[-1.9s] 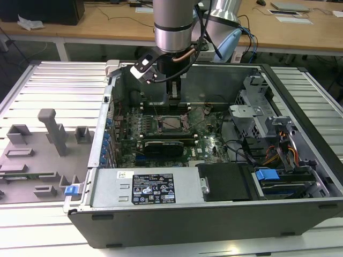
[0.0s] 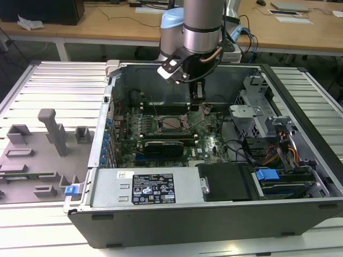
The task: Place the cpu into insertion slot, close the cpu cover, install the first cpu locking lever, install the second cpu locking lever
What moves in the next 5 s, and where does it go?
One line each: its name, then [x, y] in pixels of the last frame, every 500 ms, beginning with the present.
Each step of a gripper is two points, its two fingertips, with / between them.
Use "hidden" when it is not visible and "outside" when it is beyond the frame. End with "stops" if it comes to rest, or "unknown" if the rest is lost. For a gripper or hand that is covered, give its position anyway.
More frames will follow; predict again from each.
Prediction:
metal CPU socket cover: [195, 116] [195, 116] [195, 116] [195, 116] [195, 116] [195, 116] [195, 116] [193, 115] [191, 114] [190, 114] [189, 114]
metal CPU locking lever: [196, 124] [196, 124] [196, 124] [196, 124] [196, 124] [196, 124] [196, 124] [194, 123] [192, 122] [191, 122] [189, 121]
gripper: [194, 110]/[194, 110] [203, 110]/[203, 110] [209, 110]/[209, 110] [211, 112]/[211, 111] [210, 114]/[210, 113] [209, 116]/[209, 116] [209, 116]/[209, 116] [204, 116]/[204, 116] [199, 116]/[199, 116] stops

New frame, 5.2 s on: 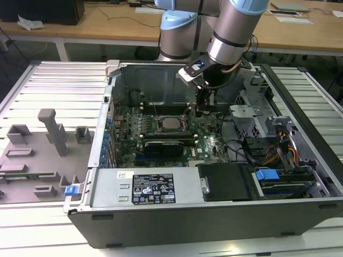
metal CPU socket cover: [188, 114] [187, 114] [186, 114] [185, 114] [184, 114] [172, 123] stops
metal CPU locking lever: [189, 121] [188, 121] [186, 121] [185, 120] [184, 120] [182, 120] [182, 120] stops
gripper: [196, 116]/[196, 116] [195, 116]/[195, 116] [193, 116]/[193, 116] [192, 116]/[192, 116] [189, 116]/[189, 116] [187, 116]/[187, 116] [187, 116]/[187, 116] [185, 117]/[185, 117] [180, 117]/[180, 117] [177, 118]/[177, 118] [174, 119]/[174, 119]

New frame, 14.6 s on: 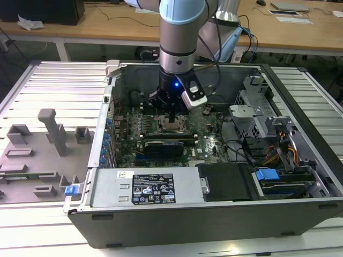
metal CPU locking lever: [177, 122] [176, 123] [174, 124] [172, 126] [171, 127] [171, 128] [170, 128] [171, 129] stops
gripper: [172, 121]/[171, 121] [170, 121]/[170, 121] [167, 122]/[167, 122] [164, 123]/[164, 123] [163, 124]/[162, 124] [162, 125]/[161, 125] [162, 125]/[161, 125] [164, 125]/[164, 125] [165, 125]/[165, 125] [165, 124]/[165, 124] [167, 124]/[167, 124]

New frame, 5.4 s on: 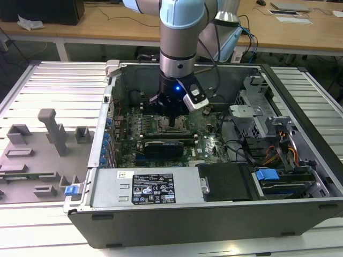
gripper: [172, 124]/[172, 124] [173, 122]/[172, 122] [173, 116]/[173, 116] [173, 114]/[173, 114] [173, 114]/[173, 114] [173, 114]/[173, 114] [173, 114]/[173, 114] [173, 114]/[173, 114] [172, 114]/[172, 114] [170, 114]/[170, 114] [167, 114]/[167, 114]

